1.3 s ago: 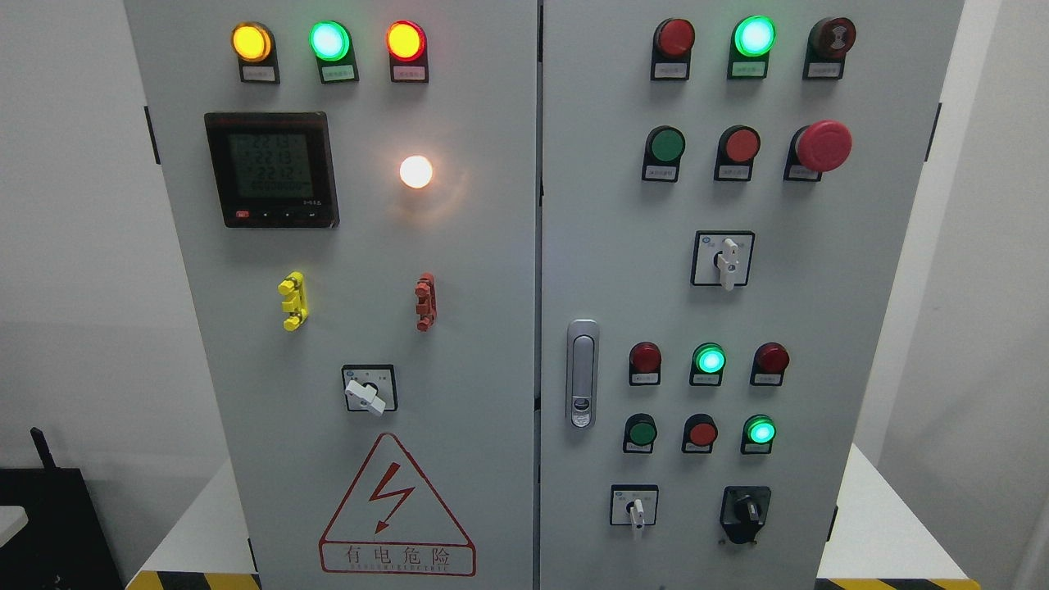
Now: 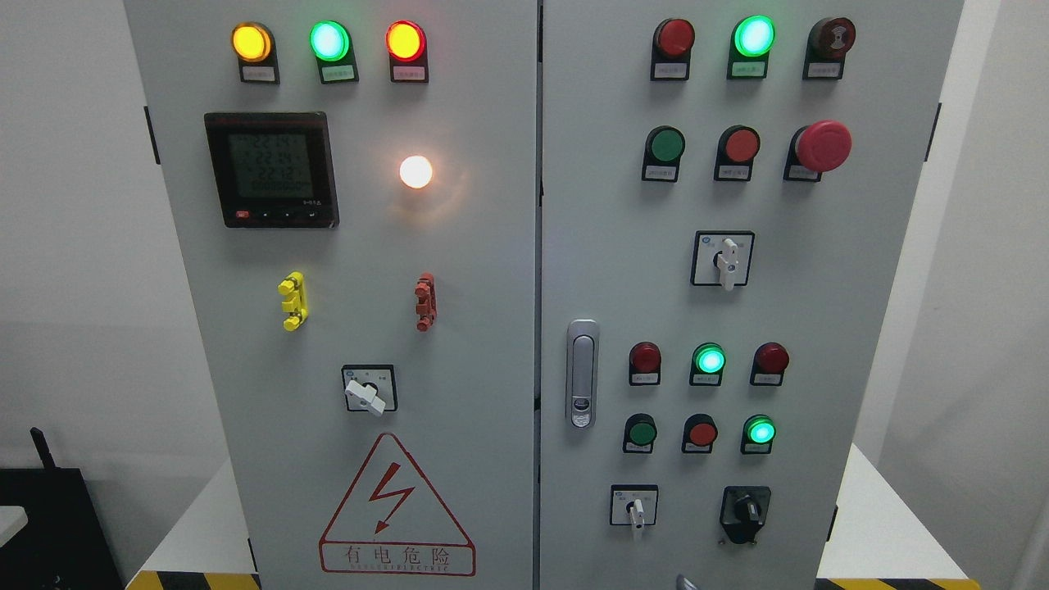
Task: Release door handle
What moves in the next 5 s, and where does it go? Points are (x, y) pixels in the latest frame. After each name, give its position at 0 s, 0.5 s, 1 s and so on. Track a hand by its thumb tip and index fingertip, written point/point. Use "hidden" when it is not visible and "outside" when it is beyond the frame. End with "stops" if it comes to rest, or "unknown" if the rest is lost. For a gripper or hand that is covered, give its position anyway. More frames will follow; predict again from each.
grey robot hand: (639, 588)/(680, 579) (635, 588)/(675, 578) (630, 588)/(671, 577) (624, 588)/(665, 572) (612, 588)/(653, 547) (600, 588)/(641, 522) (589, 581)/(630, 497) (576, 560)/(617, 471) (564, 538)/(605, 446) (556, 519)/(595, 429) (549, 507)/(587, 418)

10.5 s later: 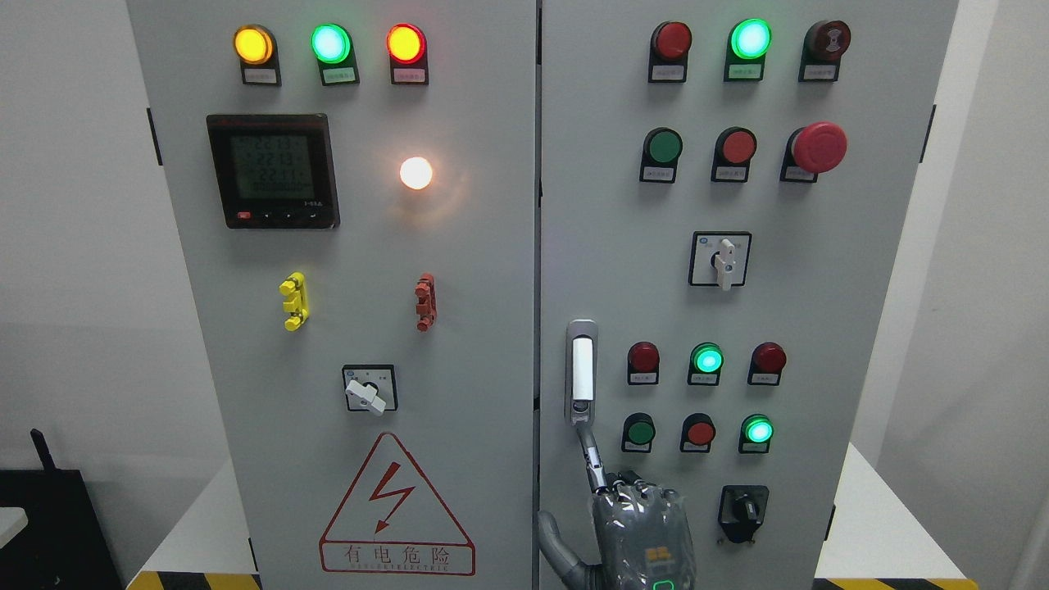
grey robot hand: (543, 515)/(579, 421) (543, 515)/(579, 421) (546, 510)/(582, 420) (548, 509)/(585, 419) (549, 509)/(587, 419) (544, 527)/(583, 435) (536, 565)/(574, 468) (538, 583)/(567, 508) (547, 588)/(575, 554) (565, 588)/(606, 588) (583, 588)/(631, 578)

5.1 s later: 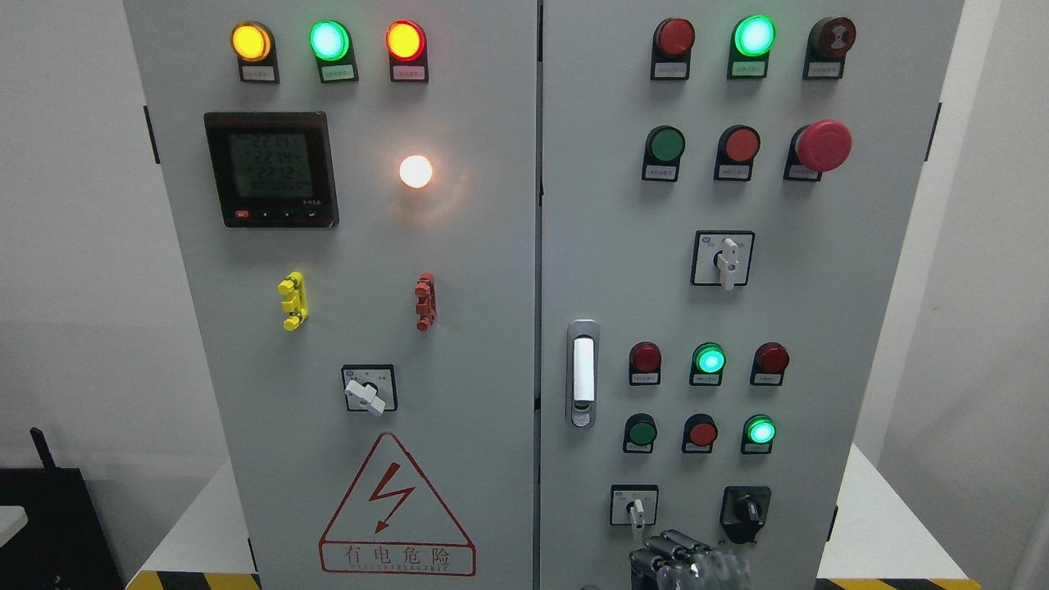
grey robot hand: (587, 588)/(636, 575) (585, 585)/(639, 554) (592, 576)/(646, 538) (576, 562)/(636, 520) (567, 545)/(629, 507) (573, 513)/(633, 482) (582, 477)/(639, 454) (582, 459)/(638, 440) (582, 442)/(637, 425) (580, 428)/(634, 413) (575, 420)/(628, 405)

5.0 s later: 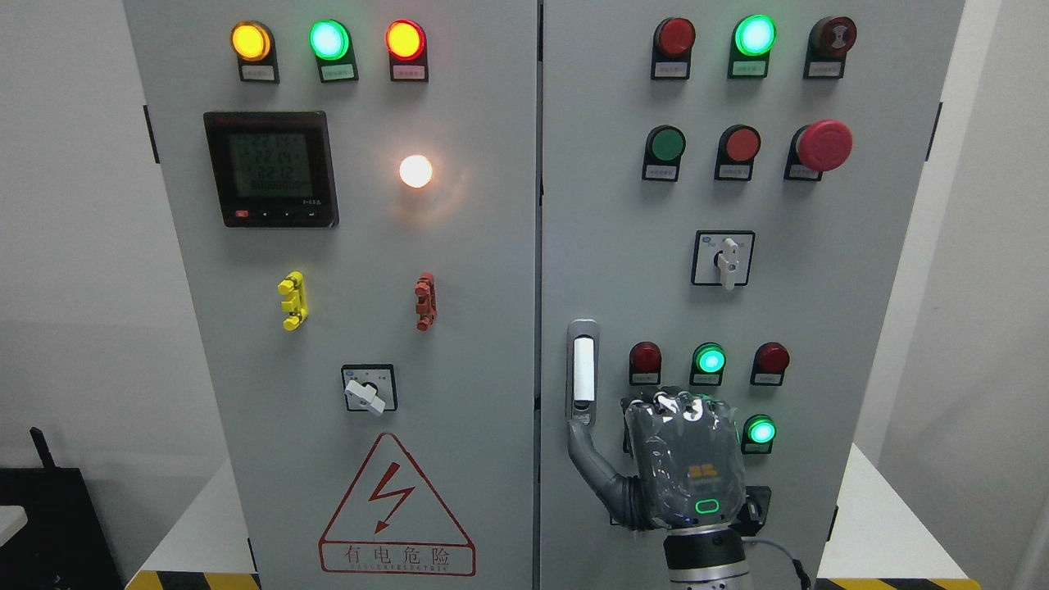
grey robot hand: (575, 420)/(628, 405) (569, 416)/(621, 398) (564, 415)/(616, 393) (562, 410)/(614, 390) (559, 407)/(611, 387) (556, 407)/(609, 388) (555, 408)/(606, 389) (554, 409)/(605, 390) (557, 406)/(608, 389) stops

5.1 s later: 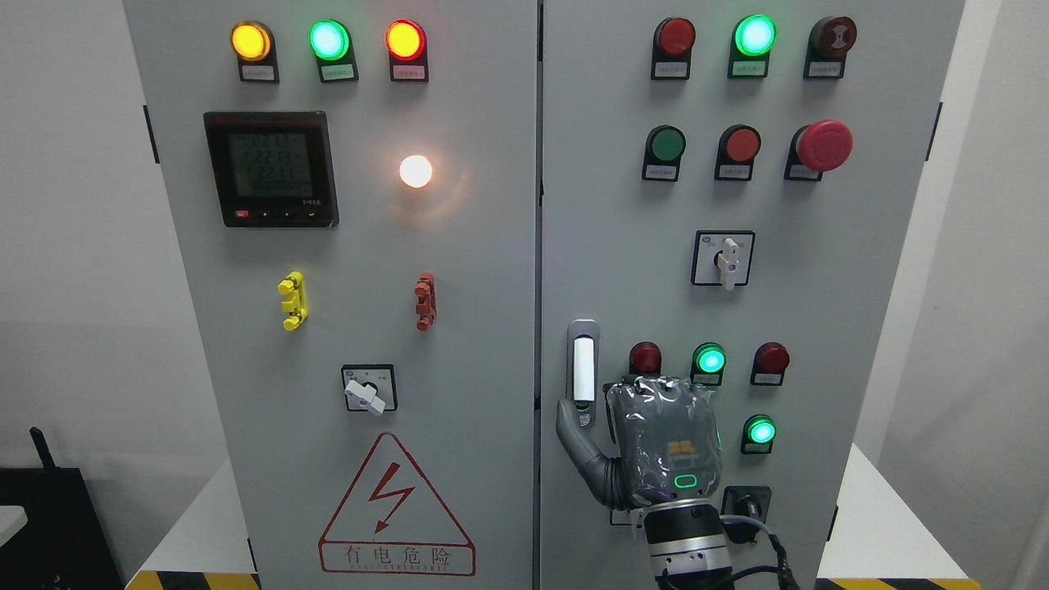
grey robot hand: (564, 402)/(608, 390) (566, 400)/(609, 390) (568, 399)/(610, 390) (571, 397)/(612, 389) (574, 396)/(614, 389) (576, 395)/(616, 389) (577, 395)/(617, 390) (579, 394)/(620, 390) (584, 392)/(625, 388) stops

